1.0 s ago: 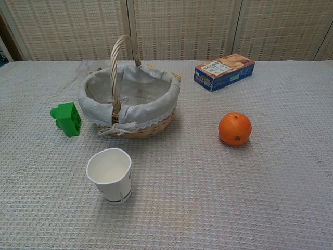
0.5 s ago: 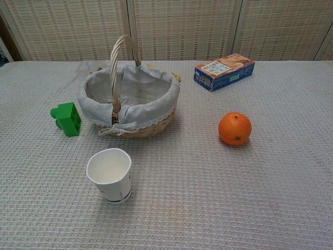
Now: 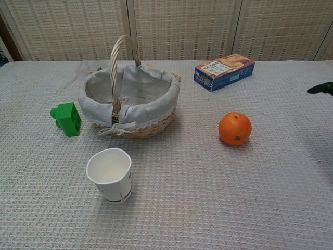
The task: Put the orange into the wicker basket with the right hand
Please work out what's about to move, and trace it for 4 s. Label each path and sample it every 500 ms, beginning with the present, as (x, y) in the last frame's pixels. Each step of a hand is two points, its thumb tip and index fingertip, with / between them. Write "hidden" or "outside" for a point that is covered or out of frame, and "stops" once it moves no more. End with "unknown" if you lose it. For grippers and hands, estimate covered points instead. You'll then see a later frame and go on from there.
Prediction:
orange: (235, 129) (235, 129) (233, 131) (206, 84) (164, 65) (145, 82) (146, 102) (137, 109) (138, 114)
right robot hand: (332, 140)/(308, 91) (263, 149)/(246, 100) (233, 149)/(222, 106) (201, 104)/(194, 65) (159, 85)/(154, 49) (141, 92)/(136, 51) (159, 84)/(151, 27) (200, 86)/(184, 25) outside

